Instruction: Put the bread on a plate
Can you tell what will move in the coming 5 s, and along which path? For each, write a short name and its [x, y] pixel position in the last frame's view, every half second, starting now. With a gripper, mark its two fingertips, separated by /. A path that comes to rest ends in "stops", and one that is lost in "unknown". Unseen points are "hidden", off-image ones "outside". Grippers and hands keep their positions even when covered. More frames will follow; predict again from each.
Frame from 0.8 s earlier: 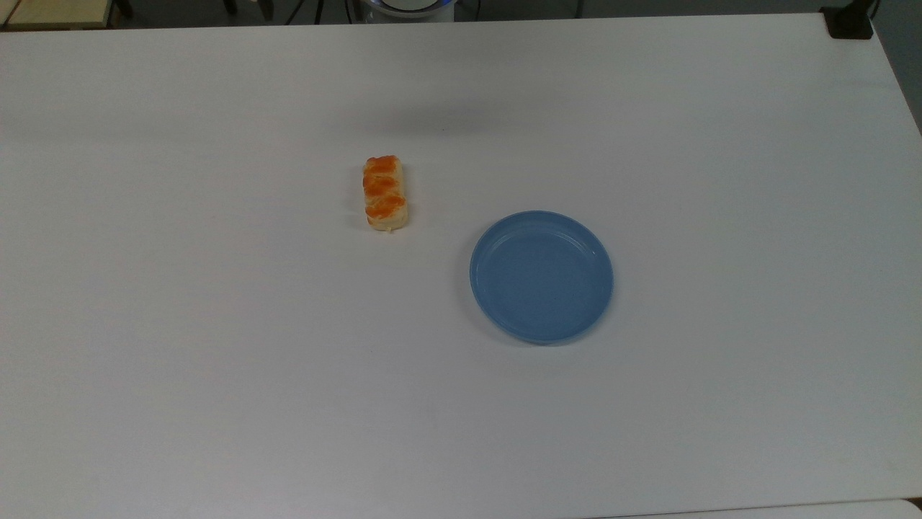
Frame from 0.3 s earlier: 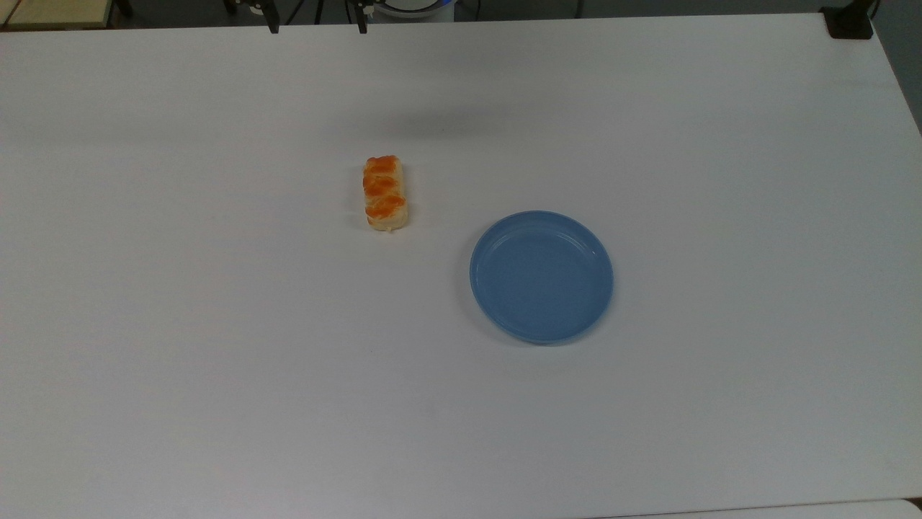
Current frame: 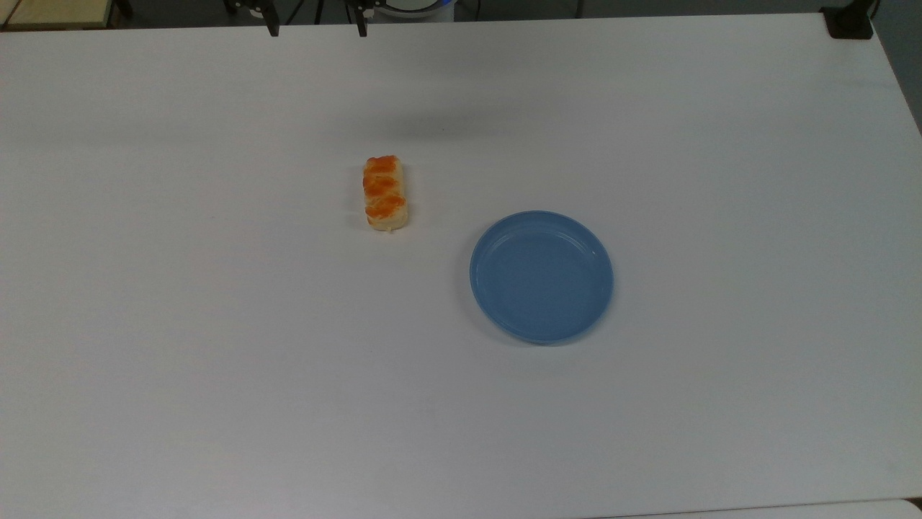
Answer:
golden bread loaf: [385, 193] [385, 193] [385, 193] [385, 193] [384, 194] [383, 195] [383, 194] [382, 190] [403, 191] [482, 230] [541, 271]
black robot gripper: [275, 36]/[363, 36] [318, 92]/[401, 89] [359, 145]/[432, 138] [367, 181]/[435, 174] [363, 195]/[423, 187] [361, 202]/[409, 195] [367, 202]/[399, 196] [365, 198]/[399, 192] [385, 199]/[420, 194] [464, 236]/[499, 234] [512, 269]/[561, 269]

